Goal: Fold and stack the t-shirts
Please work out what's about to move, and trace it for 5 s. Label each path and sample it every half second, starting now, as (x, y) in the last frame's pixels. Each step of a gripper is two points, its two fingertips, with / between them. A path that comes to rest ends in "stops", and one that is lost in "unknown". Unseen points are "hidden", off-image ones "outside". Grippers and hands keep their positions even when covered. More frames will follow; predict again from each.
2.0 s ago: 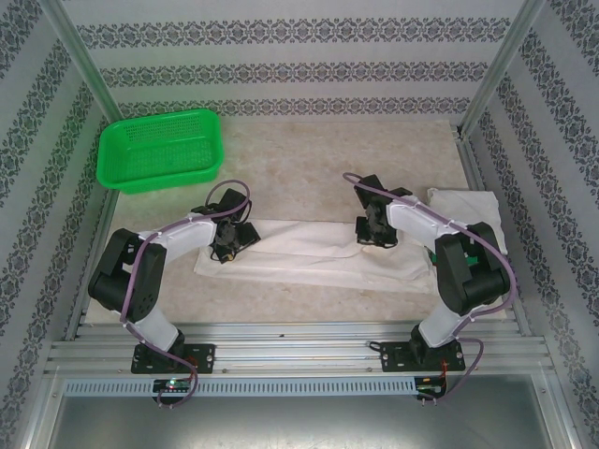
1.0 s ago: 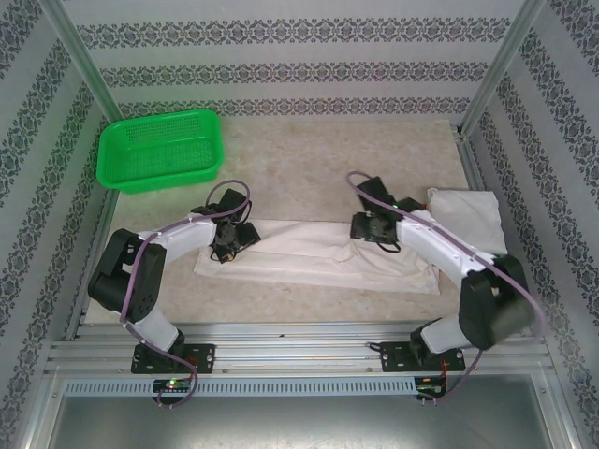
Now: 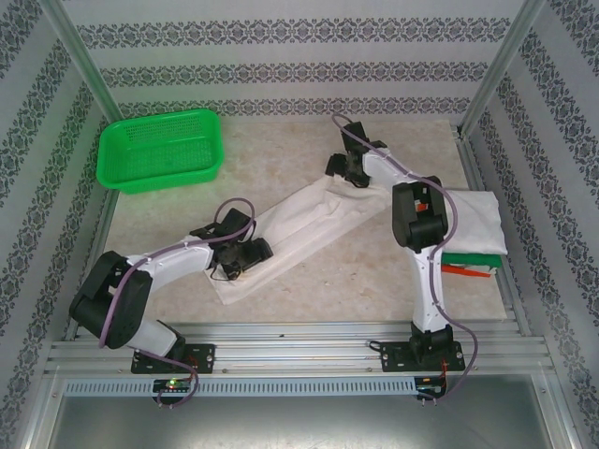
white t-shirt: (298, 229) (296, 223) (296, 223) (291, 219) (286, 214) (285, 213) (289, 216) (294, 217) stops
robot's left gripper: (244, 269)/(266, 256) (219, 240)/(244, 228) (214, 246)/(240, 236) (212, 247)/(238, 237) (212, 248)/(237, 237) (199, 245)/(222, 235) (220, 260)/(229, 256) (250, 279)/(259, 276) (268, 268)/(284, 262) (229, 257)/(256, 247) (207, 225)/(234, 214)
robot's right gripper: (334, 172)/(356, 180) (341, 162)/(365, 170) (384, 166)/(400, 177) (376, 167)/(381, 172) (363, 149)/(364, 150) (369, 156)/(382, 170) (338, 172)/(348, 179) (324, 155)/(331, 160) (306, 149)/(319, 156) (320, 144)/(342, 143) (285, 264)/(295, 237)

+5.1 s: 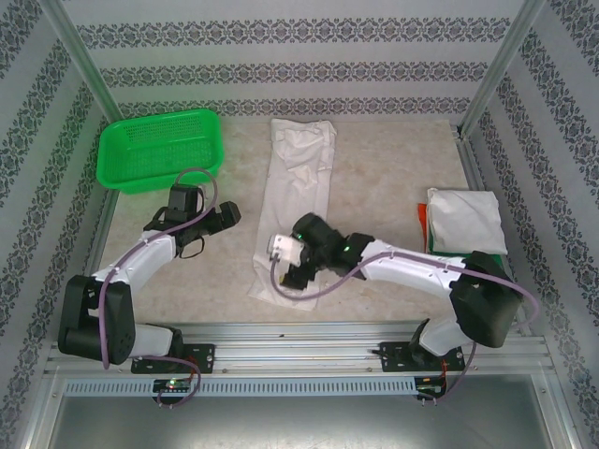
white t-shirt: (295, 214) (295, 214) (295, 214) (295, 214) (297, 209) (299, 194) (299, 183) (299, 181) (298, 179) stops
robot's left gripper: (207, 224)/(234, 213) (209, 227)/(235, 216) (208, 229)/(234, 218) (208, 228)/(234, 217) (209, 230)/(235, 219) (206, 230)/(233, 220) (206, 232)/(233, 232) (208, 230)/(235, 231) (208, 227)/(235, 229) (208, 227)/(235, 229) (212, 232)/(238, 233)
robot's right gripper: (282, 276)/(289, 248) (279, 303)/(279, 280) (279, 309)/(279, 285) (281, 299)/(281, 290) (291, 291)/(291, 290) (294, 230)/(294, 229) (292, 194)/(292, 193) (289, 189)/(289, 188) (293, 185)/(293, 184) (289, 179)/(289, 178) (291, 175)/(298, 155)

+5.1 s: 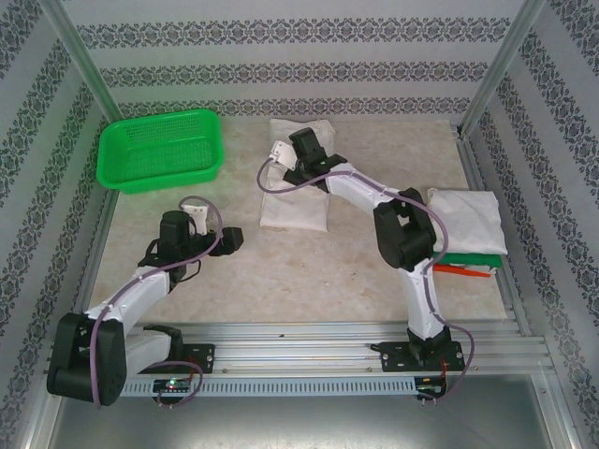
white t-shirt: (297, 175) (296, 180) (295, 184) (290, 202) (288, 214) (288, 214) (288, 214) (288, 214) (288, 214) (288, 214) (292, 218)
robot's left gripper: (214, 232)/(240, 232) (265, 201)/(278, 198) (280, 216)/(285, 215) (270, 252)/(276, 250) (265, 257)/(272, 255) (263, 258)/(270, 256) (263, 258)/(271, 256) (247, 233)/(266, 229) (205, 228)/(228, 221) (208, 236)/(230, 229) (214, 237)/(235, 227)
robot's right gripper: (292, 172)/(302, 151) (317, 168)/(335, 165) (308, 202)/(316, 203) (300, 236)/(318, 234) (294, 242)/(310, 223) (292, 231)/(307, 212) (304, 200)/(323, 186) (299, 221)/(316, 200) (282, 285)/(282, 262) (282, 274)/(282, 263) (289, 266)/(289, 266)

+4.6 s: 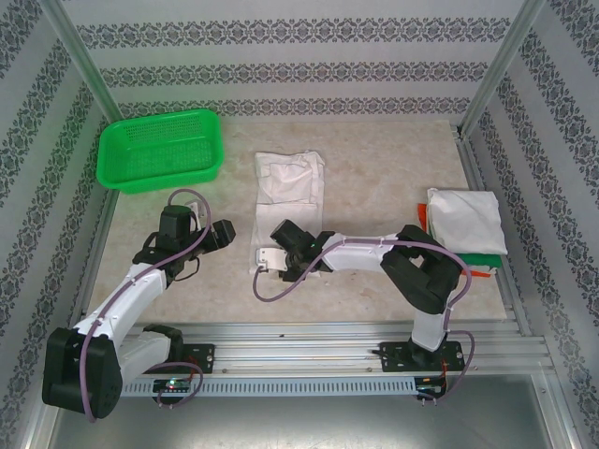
white t-shirt: (288, 214) (293, 219) (302, 228) (305, 232) (306, 223) (305, 213) (304, 206) (302, 198) (302, 195) (302, 192) (301, 190)
robot's left gripper: (208, 236)/(230, 229) (220, 237)/(240, 227) (253, 210)/(261, 204) (270, 212)/(277, 208) (275, 213)/(275, 213) (273, 213)/(273, 213) (273, 209)/(273, 209) (273, 209)/(273, 209) (273, 209)/(273, 209) (267, 211)/(273, 206) (251, 224)/(261, 215)
robot's right gripper: (283, 270)/(283, 264) (292, 267)/(292, 267) (309, 275)/(309, 275) (313, 273)/(313, 273) (311, 259)/(311, 258) (308, 213)/(308, 213) (298, 184)/(298, 184) (292, 171)/(292, 170) (290, 169)/(290, 169) (290, 176)/(292, 165) (304, 158)/(323, 144)

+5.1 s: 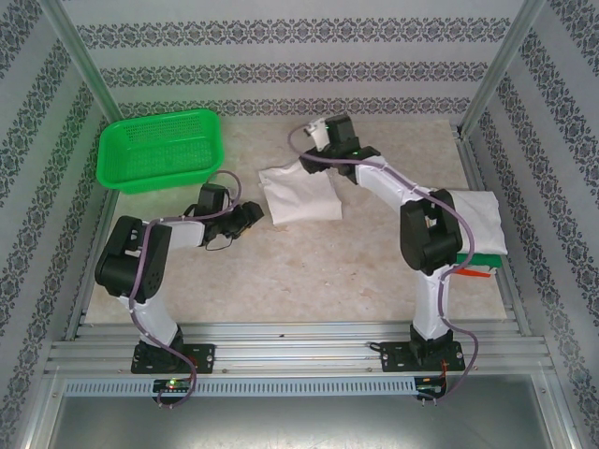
white t-shirt: (301, 190) (301, 190) (303, 201) (303, 201) (303, 203) (303, 203) (302, 203) (300, 202) (325, 204) (368, 208) (411, 212)
robot's left gripper: (250, 224)/(261, 214) (262, 201)/(275, 191) (261, 219)/(275, 211) (289, 210)/(294, 209) (293, 229)/(302, 227) (282, 214)/(301, 210) (267, 215)/(281, 212) (273, 217)/(284, 214) (267, 218)/(289, 212) (254, 224)/(279, 220) (287, 208)/(308, 219)
robot's right gripper: (307, 156)/(327, 144) (323, 173)/(331, 173) (331, 197)/(341, 199) (323, 183)/(336, 186) (323, 198)/(339, 203) (326, 204)/(347, 212) (321, 203)/(340, 211) (305, 203)/(322, 209) (311, 204)/(312, 204) (358, 199)/(360, 199) (417, 208)/(419, 207)

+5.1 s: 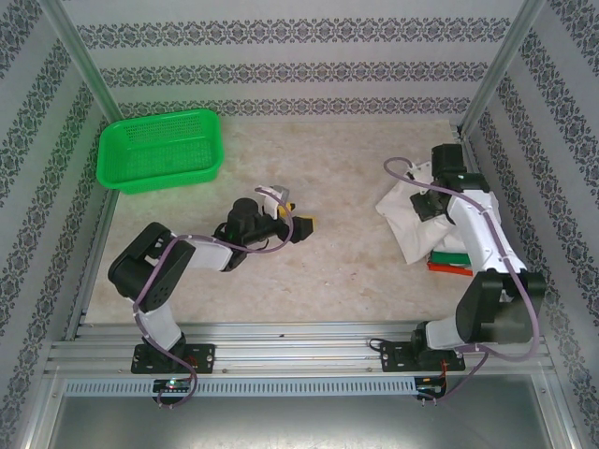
white t-shirt: (419, 213) (436, 196) (453, 186) (459, 198) (464, 217) (470, 217) (476, 218) stops
robot's left gripper: (294, 205)/(314, 218) (315, 194)/(332, 216) (315, 197)/(332, 219) (314, 201)/(331, 223) (314, 201)/(331, 224) (313, 202)/(330, 224) (311, 201)/(329, 223) (311, 200)/(329, 222) (304, 196)/(324, 218) (224, 186)/(257, 198) (178, 215)/(211, 216)
robot's right gripper: (426, 206)/(428, 205) (454, 187)/(456, 187) (469, 187)/(471, 187) (475, 202)/(477, 202) (480, 219)/(487, 218) (471, 191)/(506, 193) (466, 210)/(490, 231) (454, 204)/(489, 215) (435, 206)/(472, 209) (374, 213)/(407, 206) (377, 208)/(408, 203)

